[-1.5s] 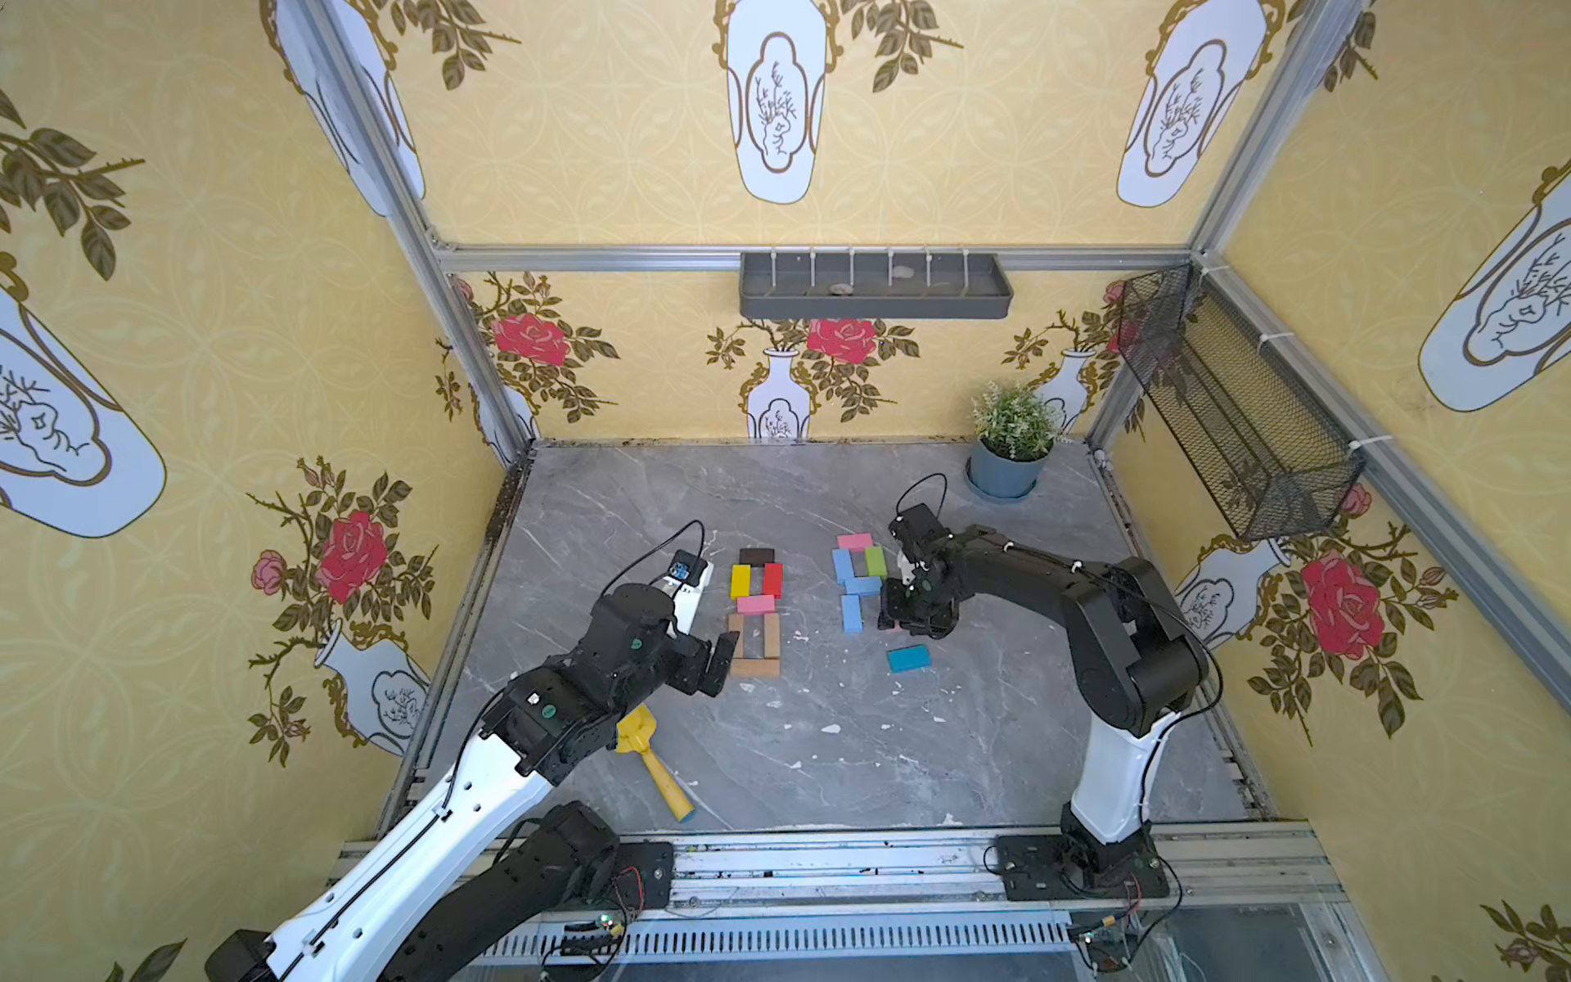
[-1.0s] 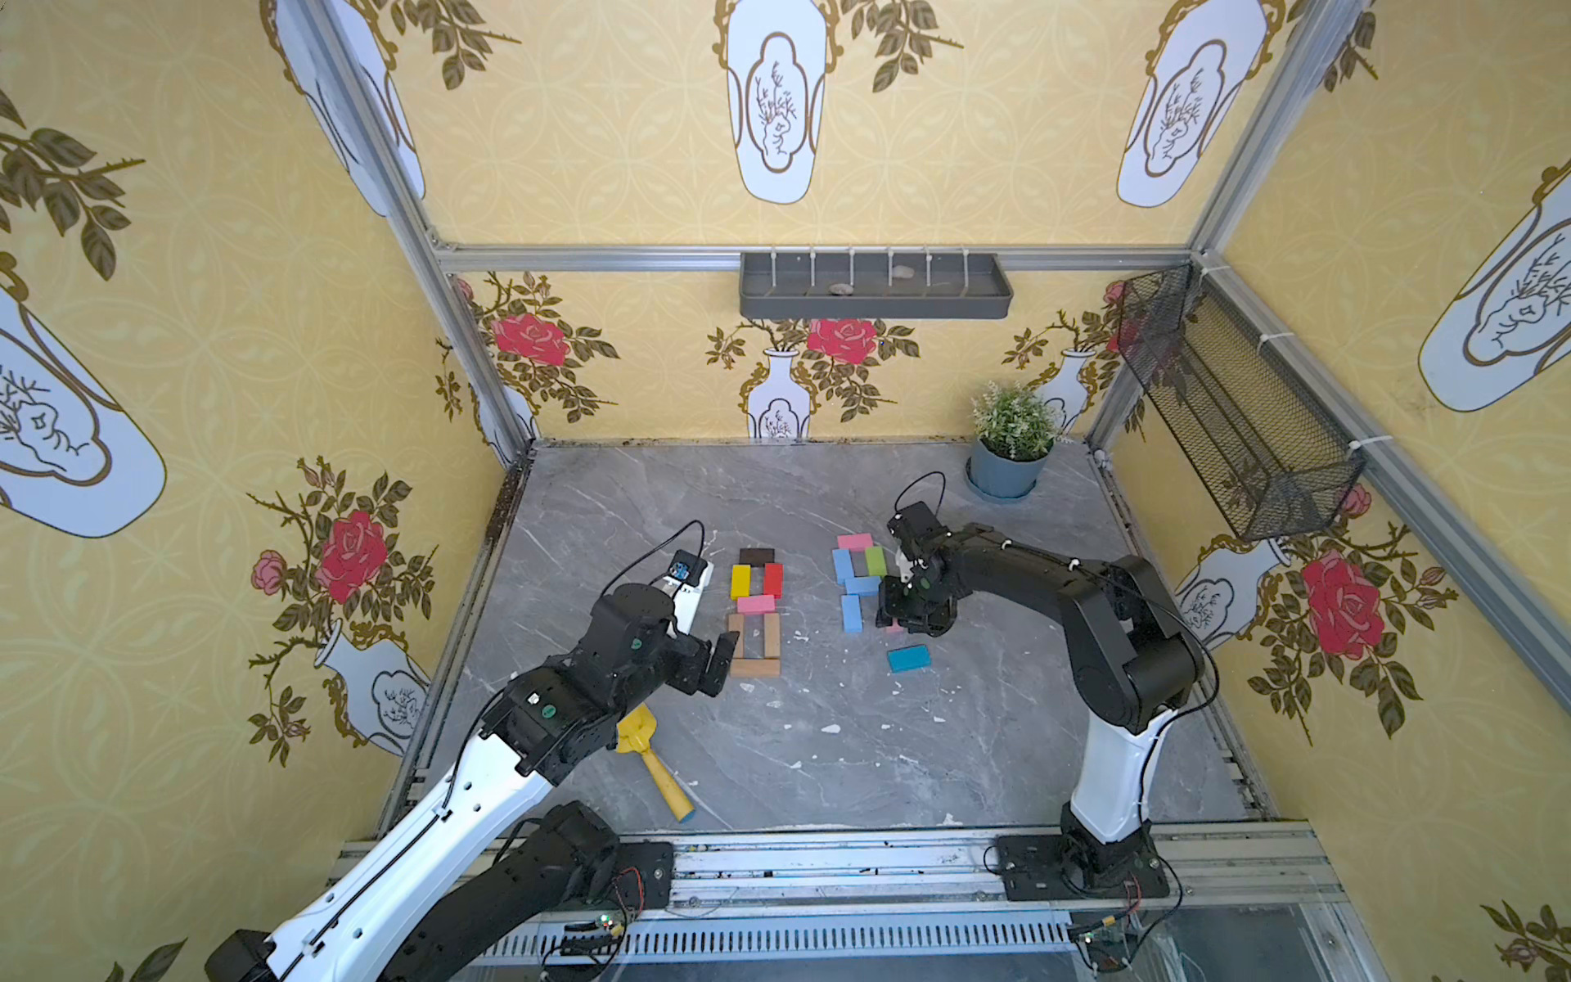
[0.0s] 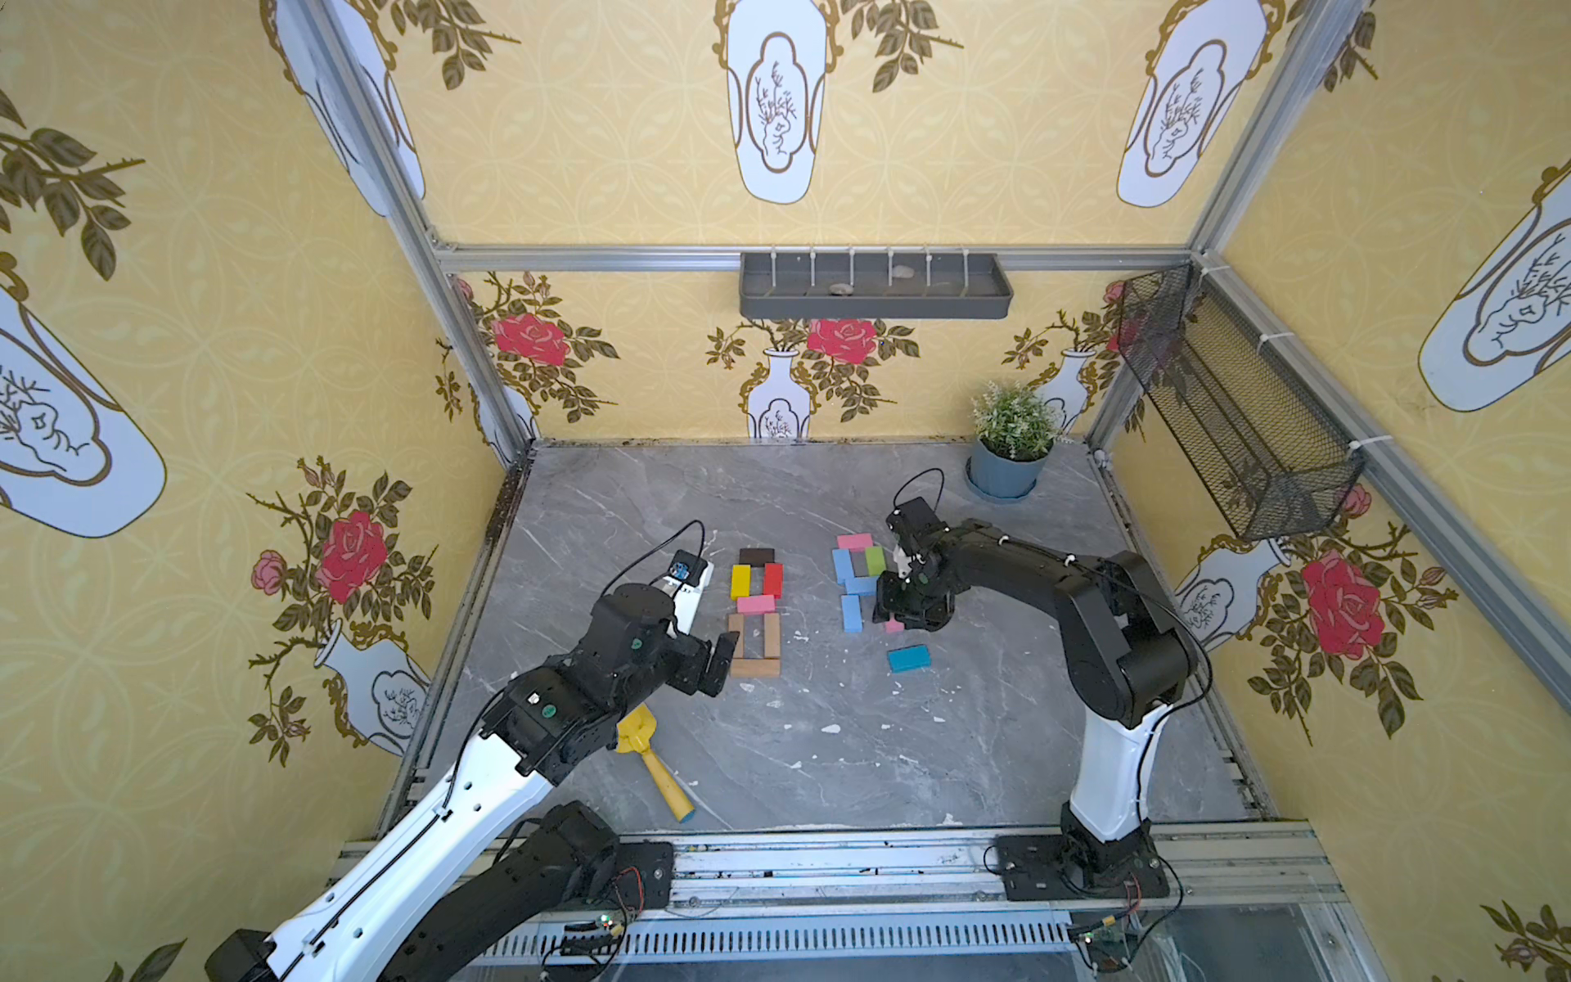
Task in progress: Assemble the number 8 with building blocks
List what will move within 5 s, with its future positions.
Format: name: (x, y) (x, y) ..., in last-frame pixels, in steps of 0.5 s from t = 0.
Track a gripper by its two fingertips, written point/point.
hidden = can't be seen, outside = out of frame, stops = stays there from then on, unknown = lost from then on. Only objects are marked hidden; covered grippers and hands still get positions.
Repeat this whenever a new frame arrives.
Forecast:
robot's right gripper: (873, 616)/(903, 621) (872, 613)/(901, 618) (872, 606)/(901, 612) (876, 605)/(901, 610) (878, 604)/(899, 608) (879, 604)/(896, 606) (877, 604)/(895, 605) (872, 598)/(902, 601) (879, 632)/(933, 633) (885, 655)/(940, 651) (887, 663)/(929, 656)

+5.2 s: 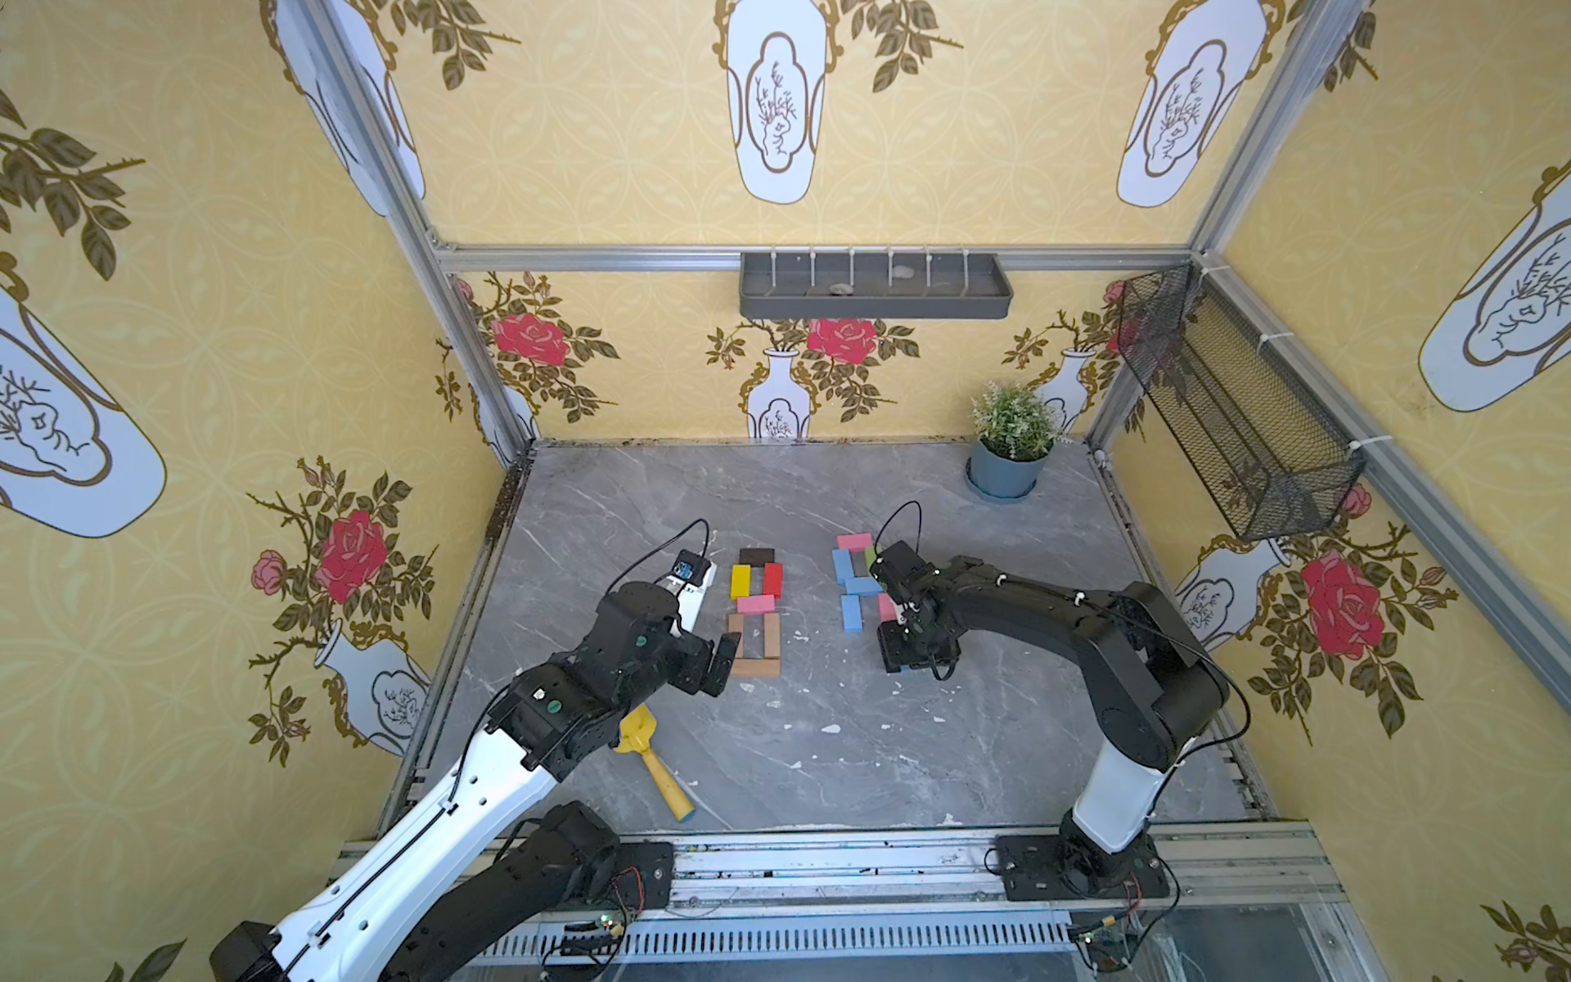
robot's left gripper: (673, 605)/(738, 636) (673, 605)/(738, 636) (673, 605)/(738, 636) (673, 605)/(738, 636) (673, 605)/(738, 636) (673, 605)/(738, 636) (673, 605)/(738, 636) (673, 605)/(738, 636) (673, 605)/(738, 636) (669, 604)/(735, 633) (608, 604)/(682, 602)
robot's right gripper: (888, 664)/(923, 658) (865, 657)/(900, 653) (859, 652)/(894, 649) (857, 650)/(892, 648) (856, 649)/(891, 647) (856, 646)/(890, 645) (852, 637)/(886, 636) (849, 637)/(889, 636) (845, 637)/(891, 636) (852, 617)/(909, 617) (920, 571)/(974, 579)

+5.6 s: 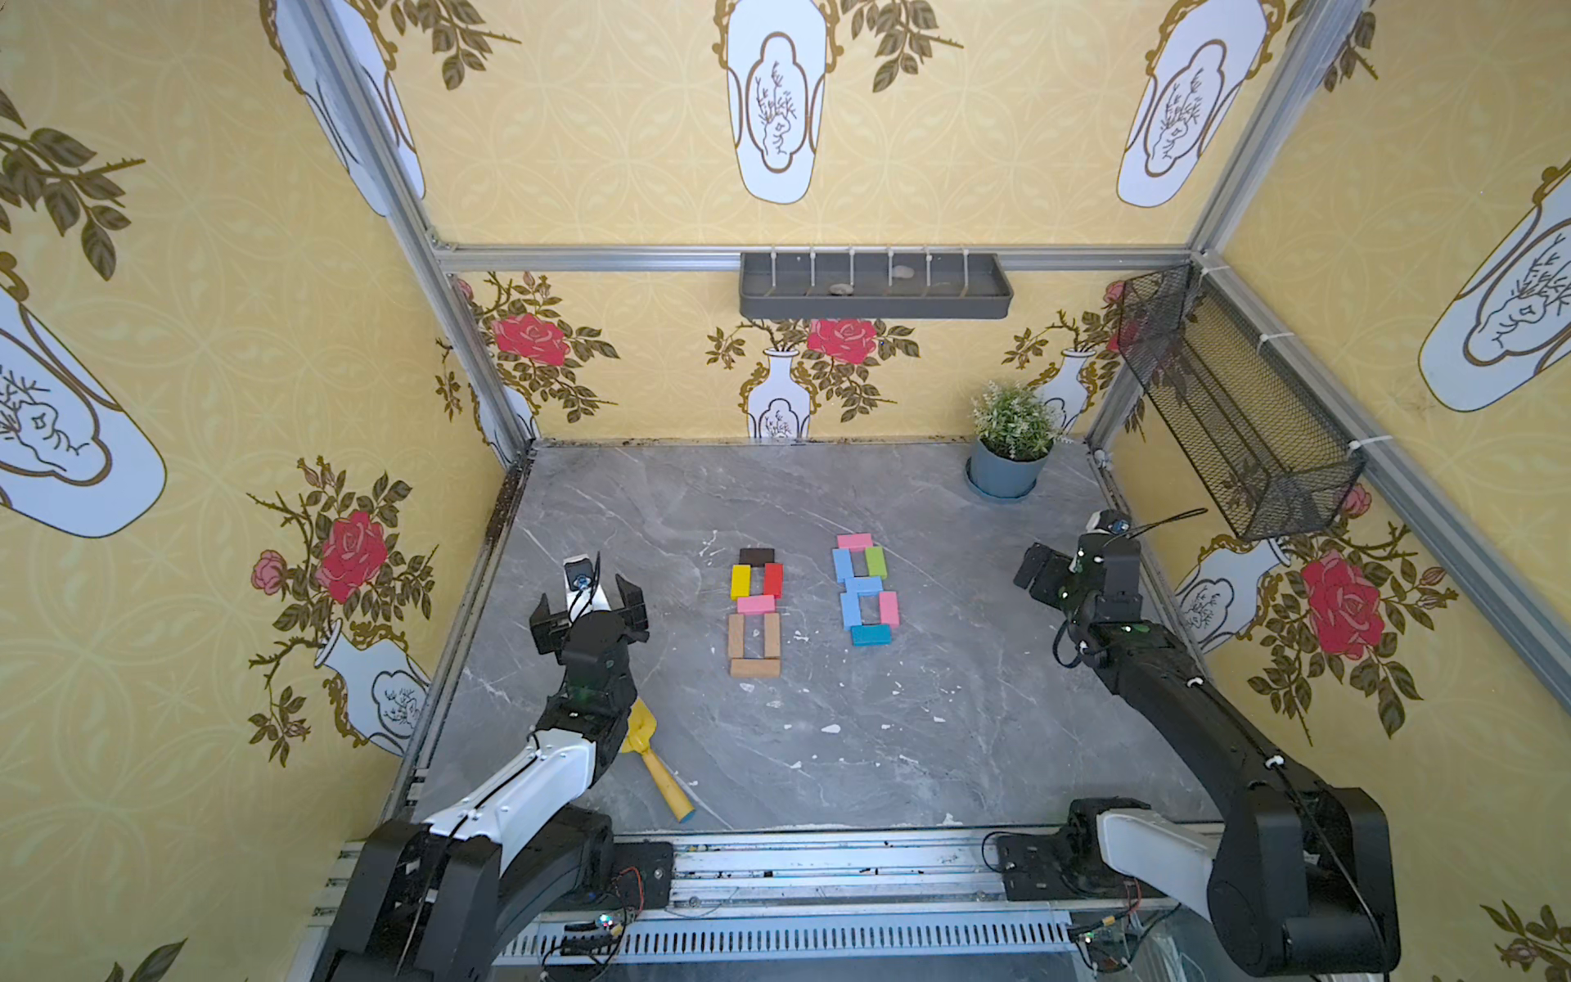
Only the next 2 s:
robot's right gripper: (1031, 553)/(1088, 576) (1061, 567)/(1119, 593) (1063, 564)/(1123, 585) (1062, 584)/(1120, 606) (1033, 585)/(1091, 597)

